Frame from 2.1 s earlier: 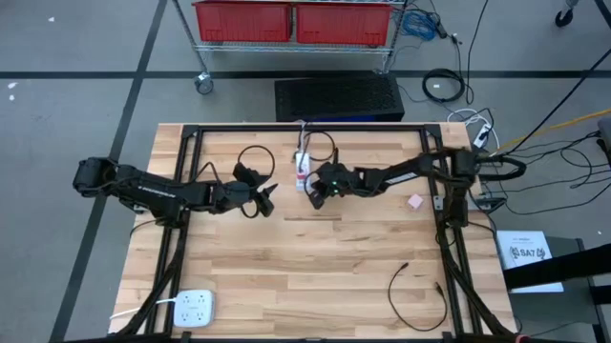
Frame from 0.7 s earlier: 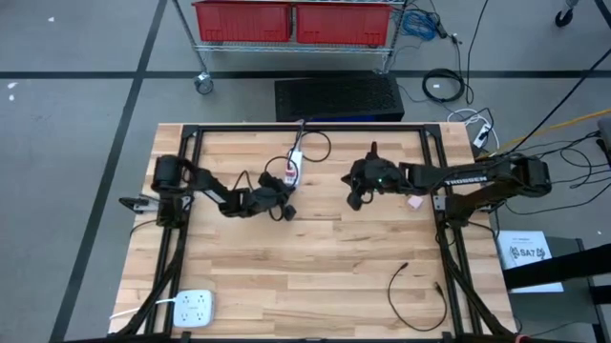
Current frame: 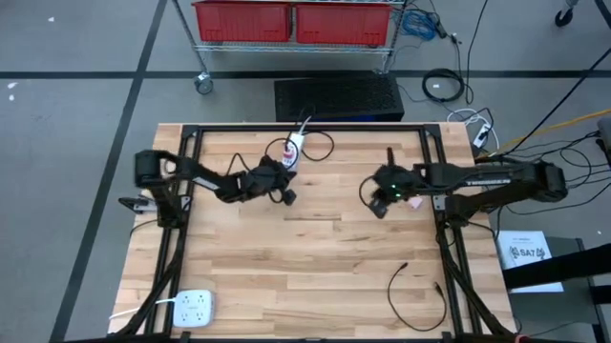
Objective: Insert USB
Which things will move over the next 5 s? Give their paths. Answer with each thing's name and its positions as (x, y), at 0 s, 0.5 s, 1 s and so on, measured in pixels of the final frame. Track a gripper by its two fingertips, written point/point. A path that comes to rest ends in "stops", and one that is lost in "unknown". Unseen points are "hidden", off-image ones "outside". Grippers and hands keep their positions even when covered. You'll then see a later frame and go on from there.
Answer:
square white power strip: (194, 308) (194, 308) (194, 308) (194, 308) (194, 308) (194, 308) (202, 305) (223, 298) (243, 291) (264, 276) (230, 281)
pink USB charger: (415, 201) hidden hidden hidden hidden hidden (333, 223) (333, 223) (332, 223) hidden hidden
robot's left gripper: (297, 173)/(297, 173) (279, 199)/(279, 199) (267, 226)/(267, 226) (263, 235)/(263, 235) (253, 247)/(253, 247) (235, 279)/(235, 279) (207, 309)/(207, 309) (208, 322)/(208, 322) (258, 289)/(258, 289) (279, 274)/(279, 274) (279, 282)/(279, 282)
robot's right gripper: (372, 196)/(372, 196) (416, 203)/(416, 203) (418, 202)/(418, 202) (391, 205)/(391, 205) (353, 219)/(353, 219) (337, 227)/(337, 227) (334, 246)/(334, 245) (334, 238)/(334, 238) (325, 240)/(325, 240) (330, 223)/(330, 220) (341, 227)/(336, 213)

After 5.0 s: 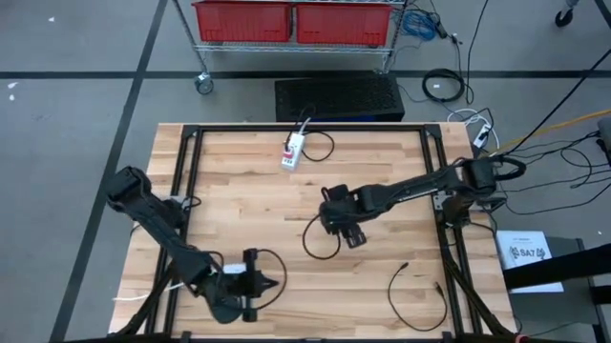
square white power strip: (230, 281) (216, 284) (214, 284) (212, 284) (210, 284) (222, 276) (243, 264) (264, 252) (274, 246) (276, 251) (272, 267)
pink USB charger: hidden hidden hidden hidden hidden hidden hidden (301, 235) (292, 221) (285, 223) hidden
robot's left gripper: (279, 282)/(279, 282) (261, 283)/(261, 283) (258, 281)/(258, 281) (239, 296)/(239, 296) (205, 292)/(205, 292) (189, 283)/(189, 283) (216, 273)/(216, 273) (248, 255)/(248, 255) (261, 253)/(261, 253) stops
robot's right gripper: (341, 227)/(336, 213) (335, 230)/(327, 216) (339, 234)/(329, 222) (336, 237)/(330, 229) (310, 260)/(305, 250) (295, 266)/(289, 256) (297, 271)/(290, 262) (300, 265)/(293, 256) (294, 220)/(292, 210) (275, 228)/(272, 219) (287, 270)/(283, 261)

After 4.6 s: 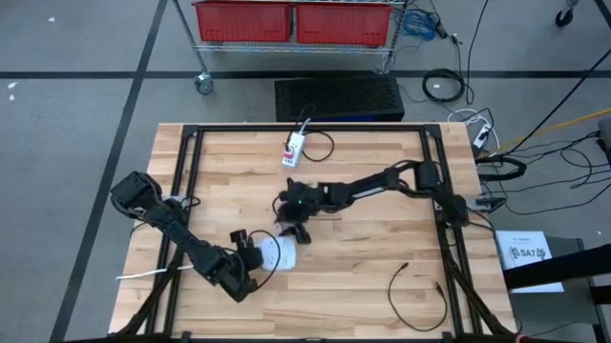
square white power strip: (276, 253) (271, 270) (277, 271) (280, 270) (282, 267) (283, 266) (284, 265) (287, 264) (288, 264) (292, 265) (293, 264)
pink USB charger: (284, 227) hidden (292, 258) (294, 262) (288, 265) (288, 262) (288, 261) (290, 259) (291, 259) (295, 258) (297, 257)
robot's right gripper: (278, 236)/(275, 227) (288, 270)/(284, 260) (296, 277)/(288, 267) (298, 269)/(290, 261) (289, 273)/(281, 266) (289, 267)/(281, 260) (291, 266)/(283, 260) (294, 265)/(285, 259) (295, 265)/(286, 259) (299, 263)/(290, 258) (300, 263)/(291, 258)

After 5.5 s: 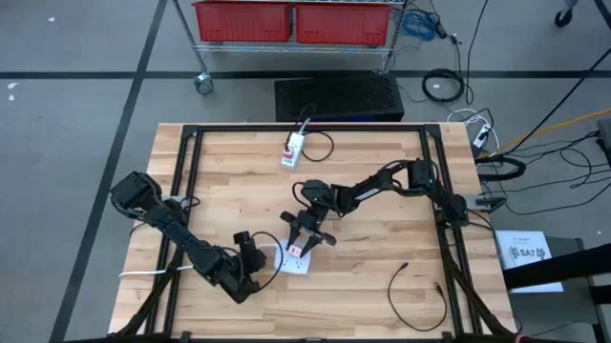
square white power strip: (293, 257) (291, 249) (287, 249) (287, 247) (289, 243) (290, 239) (289, 236) (288, 234) stops
pink USB charger: (295, 251) (290, 239) hidden hidden (298, 232) (298, 230) (298, 226) (298, 222) stops
robot's left gripper: (266, 256)/(266, 256) (269, 256)/(269, 256) (270, 252)/(270, 252) (265, 254)/(265, 254) (271, 260)/(271, 260) (292, 255)/(292, 255) (293, 255)/(293, 255) stops
robot's right gripper: (300, 256)/(292, 251) (292, 246)/(285, 239) (284, 244)/(282, 234) (292, 231)/(300, 225) (285, 232)/(293, 226) (297, 227)/(306, 221) (292, 230)/(300, 223) (284, 225)/(292, 217) (294, 222)/(301, 215) (292, 221)/(300, 215) (291, 217)/(298, 211)

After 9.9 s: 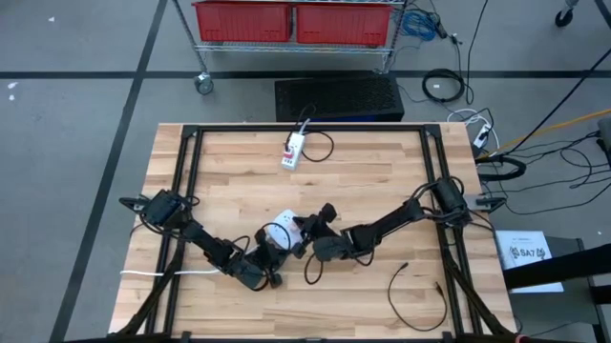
square white power strip: (285, 230) (285, 236) (284, 243) stops
pink USB charger: (296, 224) (295, 232) (293, 242) (292, 249) stops
black USB cable: (417, 300) (417, 300) (417, 300) (417, 300) (417, 300) (417, 300) (417, 300) (417, 300) (417, 300) (415, 299) (398, 281)
robot's left gripper: (292, 252)/(292, 252) (290, 272)/(290, 272) (284, 272)/(284, 272) (282, 258)/(282, 258) (290, 242)/(290, 242) (288, 227)/(288, 227) (290, 209)/(290, 209) (291, 199)/(291, 199) (288, 200)/(289, 202) (288, 198)/(289, 201) (289, 192)/(289, 192)
robot's right gripper: (294, 219)/(294, 219) (327, 218)/(328, 216) (395, 273)/(398, 268) (430, 298)/(438, 288) (445, 311)/(454, 302) (444, 301)/(445, 299) (412, 259)/(412, 259) (413, 264)/(415, 262) (434, 289)/(442, 279) (436, 296)/(438, 293) (399, 270)/(399, 269)

